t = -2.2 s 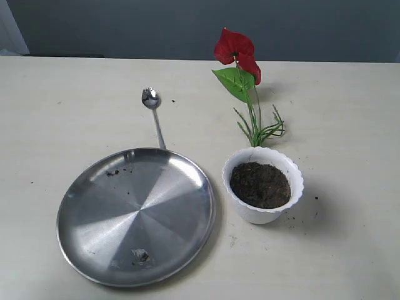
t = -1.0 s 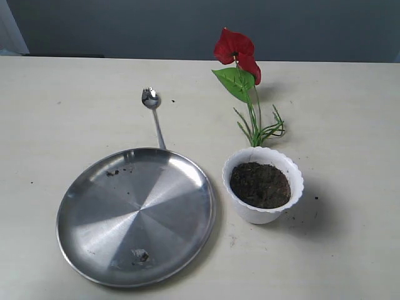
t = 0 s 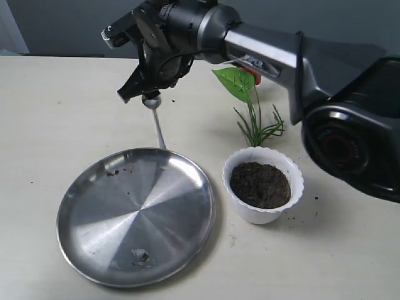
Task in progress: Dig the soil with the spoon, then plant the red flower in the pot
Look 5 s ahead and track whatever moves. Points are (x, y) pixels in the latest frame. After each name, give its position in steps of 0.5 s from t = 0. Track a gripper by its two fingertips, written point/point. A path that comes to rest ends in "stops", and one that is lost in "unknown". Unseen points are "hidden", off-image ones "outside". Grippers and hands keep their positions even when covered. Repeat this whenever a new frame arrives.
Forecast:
metal spoon: (155, 117) (155, 117) (155, 117) (155, 117) (155, 117) (155, 117) (155, 117) (156, 117) (161, 118) (160, 113) (151, 87)
robot's right gripper: (151, 92)/(171, 77) (144, 96)/(167, 86) (141, 113)/(163, 106) (142, 108)/(163, 101) (146, 115)/(168, 107) (137, 108)/(159, 100) (140, 118)/(160, 111) (159, 122)/(160, 121) (163, 120)/(165, 119) (162, 116)/(163, 115) (163, 106)/(164, 105)

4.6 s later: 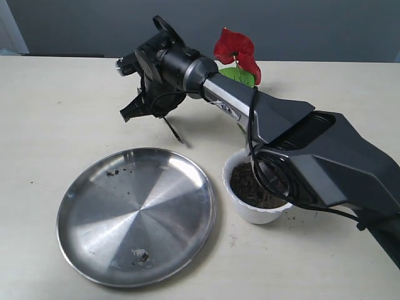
metal spoon: (159, 111) (149, 81) (160, 59) (257, 64) (353, 69) (327, 107) (308, 120) (303, 128) (297, 127) (284, 137) (271, 143)
robot's right gripper: (160, 112)/(162, 111) (161, 97)/(162, 97) (144, 62)/(146, 61) (282, 101)/(283, 100) (370, 74)/(371, 71) (318, 79)/(317, 77) (291, 103)/(289, 101) (312, 123)/(310, 122) (305, 124)/(303, 122) (285, 142)/(283, 141) (276, 142)/(274, 141)

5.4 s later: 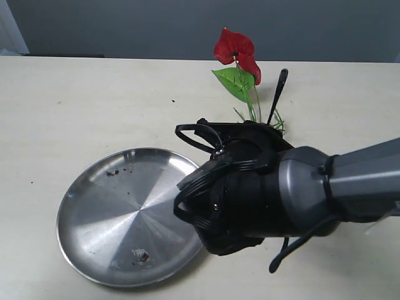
metal spoon: (263, 135) (265, 137) (266, 140) (267, 127) (262, 128) (268, 117) (181, 133) (122, 167) (128, 191) (137, 207) (139, 209)
robot's right gripper: (268, 131)/(266, 131) (271, 114)/(269, 113) (271, 139)/(269, 139) (268, 123)/(266, 122) (271, 140)/(269, 139) (270, 101)/(268, 100) (203, 138)/(202, 135) (107, 165)/(107, 163) (135, 193)/(136, 192) (140, 211)/(141, 209) (132, 203)/(145, 178)

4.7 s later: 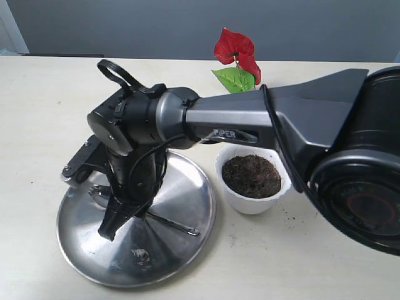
red flower with green stems: (247, 88) (247, 88) (247, 88) (247, 88) (247, 88) (246, 85) (247, 57) (251, 16) (272, 24) (280, 41) (273, 50)
robot's right gripper: (135, 218)/(144, 202) (112, 153)/(126, 128) (211, 59)/(236, 53) (218, 64)/(240, 62) (226, 79)/(247, 76) (234, 91)/(250, 88) (246, 39)/(247, 39) outside outside outside (264, 42)/(266, 42)

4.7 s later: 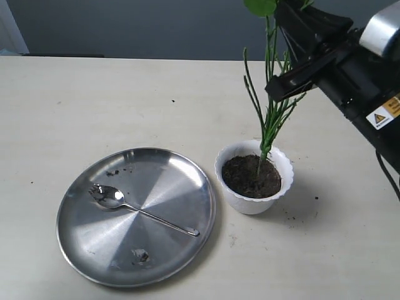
red flower with green stems: (277, 46) (271, 53) (265, 61) (260, 67) (256, 72) (251, 76) (267, 84) (283, 90) (288, 92) (292, 94) (301, 100)
robot's right gripper: (284, 5)/(286, 5) (262, 21)/(264, 20) (262, 13)/(263, 12) (244, 43)/(246, 42) (248, 41)/(249, 40) (240, 50)/(242, 49) (250, 78)/(252, 77) (259, 95)/(260, 94) (254, 103)/(255, 102) (274, 114)/(275, 113) (292, 114)/(294, 113)

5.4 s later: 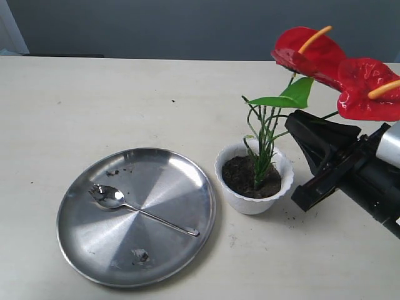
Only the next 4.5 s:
red flower with green stems: (306, 103) (305, 103) (306, 101) (306, 101) (306, 101) (275, 88) (246, 79) stops
robot's right gripper: (293, 117)/(295, 116) (291, 121)/(293, 120) (292, 121)/(294, 120) (293, 121)/(295, 120) (293, 121)/(295, 120) (282, 138)/(300, 130) (348, 111)/(350, 111) (372, 157)/(372, 157) (371, 156)/(371, 156) outside

